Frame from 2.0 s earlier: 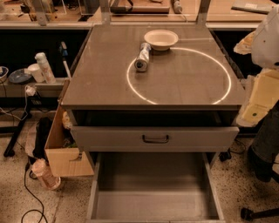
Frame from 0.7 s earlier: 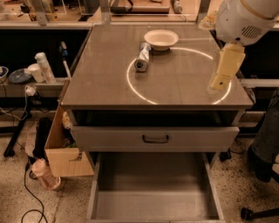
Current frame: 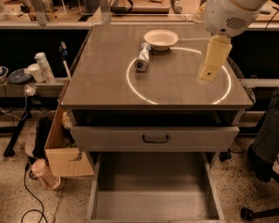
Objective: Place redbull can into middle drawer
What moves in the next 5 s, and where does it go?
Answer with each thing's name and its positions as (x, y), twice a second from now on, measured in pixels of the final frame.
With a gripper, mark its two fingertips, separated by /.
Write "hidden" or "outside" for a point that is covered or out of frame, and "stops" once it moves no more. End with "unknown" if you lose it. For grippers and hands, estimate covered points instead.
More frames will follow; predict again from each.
robot gripper with yellow fingers: (201, 82)/(193, 19) (207, 77)/(190, 12) (209, 71)/(183, 5) (210, 67)/(184, 2) (208, 62)/(183, 1) (205, 58)/(182, 0) (200, 57)/(179, 0) (193, 53)/(175, 0) (191, 52)/(174, 0) (187, 50)/(169, 0) (184, 49)/(164, 0)

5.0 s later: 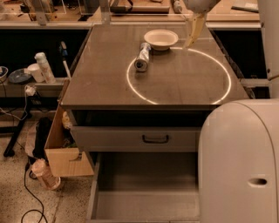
robot gripper with yellow fingers: (184, 49)/(164, 0) (183, 47)/(160, 0) (182, 46)/(155, 0) (181, 45)/(147, 0) (180, 45)/(146, 0) (174, 48)/(142, 0) (169, 50)/(139, 0) (167, 49)/(132, 2) (167, 48)/(127, 7) (166, 50)/(126, 8) (163, 53)/(125, 12)

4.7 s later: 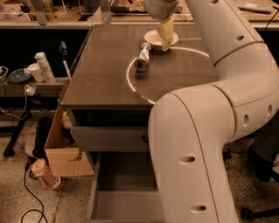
silver and blue redbull can: (143, 57) (143, 57) (143, 57) (143, 57) (143, 57) (143, 57) (143, 57) (141, 56) (138, 54) stops
robot gripper with yellow fingers: (165, 51)/(126, 9) (162, 54)/(124, 14) (158, 57)/(121, 20) (155, 61)/(118, 28) (154, 63)/(117, 32) (155, 64)/(118, 35) (155, 65)/(119, 37) (148, 63)/(124, 45) (142, 61)/(129, 49) (140, 60)/(131, 49) (141, 60)/(132, 50)

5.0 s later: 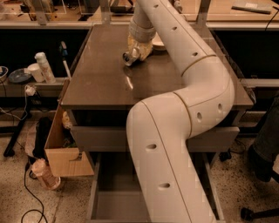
silver and blue redbull can: (137, 53) (144, 48) (151, 44) (159, 40) (172, 37) (179, 39) (180, 40) (182, 42) (189, 42) (197, 42) (203, 41)
robot gripper with yellow fingers: (141, 60)/(132, 50) (148, 56)/(138, 45) (155, 51)/(145, 41) (164, 47)/(154, 36) (177, 44)/(167, 31) (184, 46)/(174, 34) (184, 48)/(175, 35) (186, 51)/(177, 37) (193, 52)/(184, 37) (201, 51)/(192, 35) (208, 51)/(199, 34)

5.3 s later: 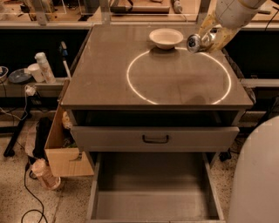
silver and blue redbull can: (203, 41) (200, 43) (200, 50) (200, 57) (201, 61) (202, 65) (200, 71) (196, 89) (192, 107) (193, 119) (193, 123)
robot gripper with yellow fingers: (208, 51)/(199, 34) (204, 54)/(196, 37) (203, 61)/(195, 42) (204, 68)/(195, 48) (205, 73)/(195, 52) (206, 77)/(194, 56) (204, 83)/(192, 62) (199, 101)/(189, 79) (195, 120)/(186, 97) (196, 132)/(187, 109) (195, 136)/(187, 113)

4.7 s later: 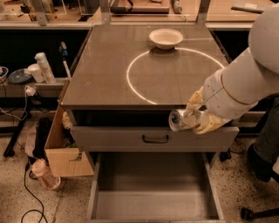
silver and blue redbull can: (193, 119) (194, 124) (193, 135) (191, 149) (189, 160) (186, 163) (180, 164) (177, 167) (177, 170) (175, 177) (174, 184)
robot gripper with yellow fingers: (195, 132)/(187, 109) (196, 138)/(188, 115) (194, 148)/(187, 126) (191, 161)/(185, 139) (189, 172)/(183, 150) (185, 175)/(180, 154) (179, 175)/(176, 154) (175, 177)/(174, 157) (175, 180)/(174, 160) (175, 188)/(172, 168) (174, 193)/(171, 174)

